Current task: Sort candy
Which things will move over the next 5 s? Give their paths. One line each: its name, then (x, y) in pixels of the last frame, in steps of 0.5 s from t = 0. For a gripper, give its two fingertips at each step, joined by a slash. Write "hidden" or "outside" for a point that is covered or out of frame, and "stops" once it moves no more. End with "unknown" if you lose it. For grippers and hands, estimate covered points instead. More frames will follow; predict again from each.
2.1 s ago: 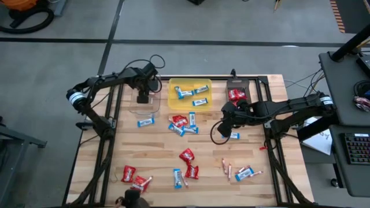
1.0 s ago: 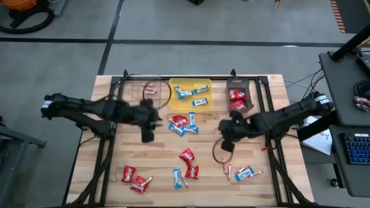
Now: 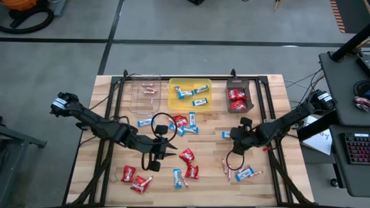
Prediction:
blue wrapped candy bar: (231, 135) (231, 133) (231, 133) (231, 133) (229, 133) (224, 135) (219, 142) (218, 148) stops
robot's right gripper: (233, 137)/(234, 133) (232, 135)/(233, 132) (228, 136)/(229, 132) (231, 137)/(233, 129) (232, 136)/(233, 131) (229, 136)/(229, 136) (219, 140)/(219, 140) (216, 140)/(216, 140) (215, 145)/(215, 145) (215, 150)/(215, 145) (216, 151)/(217, 144)

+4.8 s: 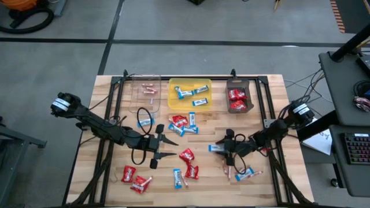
blue wrapped candy bar: (218, 148) (217, 146) (217, 145) (210, 148) (203, 151) (201, 153) (198, 151) (195, 146) (194, 142) (194, 139) (193, 126)
robot's left gripper: (178, 146)/(177, 154) (178, 146)/(177, 154) (181, 146)/(181, 154) (195, 147)/(194, 155) (199, 148)/(197, 157) (200, 153)/(199, 156) (197, 155)/(197, 155) (190, 145)/(190, 146) (193, 143)/(193, 144) (192, 144)/(192, 144) (187, 142)/(187, 146)
robot's right gripper: (216, 152)/(216, 143) (216, 149)/(217, 146) (214, 147)/(214, 144) (209, 148)/(209, 146) (202, 153)/(201, 151) (198, 156)/(198, 153) (200, 155)/(199, 150) (202, 149)/(202, 140) (195, 148)/(196, 140) (195, 145)/(195, 144) (194, 140)/(194, 139)

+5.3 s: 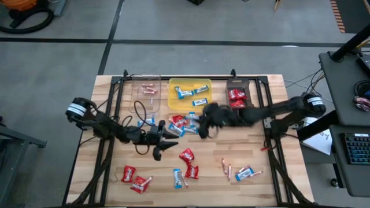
blue wrapped candy bar: (193, 117) (193, 93) (190, 94) hidden (193, 94) stops
robot's left gripper: (179, 138)/(178, 142) (172, 133)/(171, 138) (171, 134)/(171, 138) (171, 133)/(171, 137) (171, 133)/(171, 137) (172, 134)/(171, 138) (176, 140)/(176, 145) (176, 150)/(174, 159) (183, 155)/(181, 163) (185, 154)/(184, 162) (183, 156)/(183, 158)
robot's right gripper: (193, 118)/(194, 118) (193, 95)/(193, 94) (198, 93)/(198, 93) (192, 89)/(193, 89) (192, 90)/(193, 89) (192, 91)/(197, 88) (192, 109)/(195, 104) (204, 143)/(205, 136) (211, 155)/(212, 148) stops

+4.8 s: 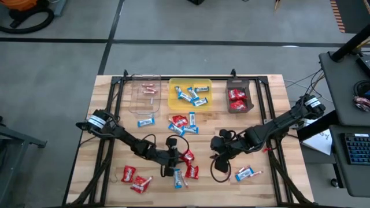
red candy packet: (187, 157) (189, 156) (192, 155) (196, 154) (199, 153) (199, 153) (202, 149) (217, 127) (232, 105) (238, 97) (239, 98)
robot's left gripper: (184, 155)/(183, 160) (183, 156)/(183, 156) (190, 156)/(190, 156) (193, 153)/(193, 153) (196, 152)/(196, 152) (196, 152)/(196, 152) (195, 151)/(195, 153) (189, 146)/(189, 151) (179, 139)/(180, 144) (173, 135)/(174, 140) (173, 138)/(174, 143)
robot's right gripper: (211, 157)/(212, 150) (207, 155)/(209, 149) (203, 155)/(206, 150) (203, 154)/(205, 148) (200, 156)/(202, 150) (201, 153)/(201, 153) (201, 153)/(201, 153) (208, 136)/(208, 136) (231, 92)/(232, 92) (241, 89)/(241, 89) (239, 90)/(240, 90)

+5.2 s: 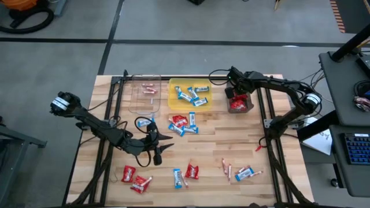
robot's left gripper: (173, 138)/(174, 143) (173, 138)/(174, 143) (172, 138)/(173, 143) (172, 138)/(173, 143) (172, 138)/(173, 143) (169, 153)/(169, 159) (152, 172)/(152, 179) (148, 177)/(148, 184) (148, 175)/(149, 181) (149, 176)/(149, 177) (149, 177)/(150, 178)
robot's right gripper: (240, 90)/(240, 90) (237, 91)/(237, 91) (236, 92)/(236, 92) (235, 93)/(236, 92) (236, 92)/(238, 91) (232, 86)/(235, 84) (228, 94)/(231, 92) (223, 99)/(226, 97) stops

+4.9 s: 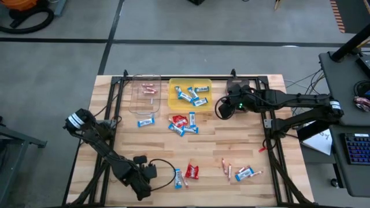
robot's left gripper: (149, 177)/(150, 178) (151, 166)/(151, 167) (151, 128)/(151, 129) (144, 97)/(143, 98) (147, 94)/(147, 94) (149, 95)/(149, 95) (150, 92)/(149, 96) (146, 87)/(147, 91) (161, 103)/(161, 106) (164, 123)/(164, 126) (167, 131)/(167, 134)
robot's right gripper: (222, 100)/(225, 98) (220, 106)/(223, 103) (220, 126)/(221, 122) (216, 138)/(218, 134) (216, 141)/(218, 138) (216, 141)/(218, 137) (216, 141)/(217, 137) (215, 141)/(217, 138) (220, 161)/(223, 158) (225, 166)/(228, 163) (222, 164)/(225, 161)

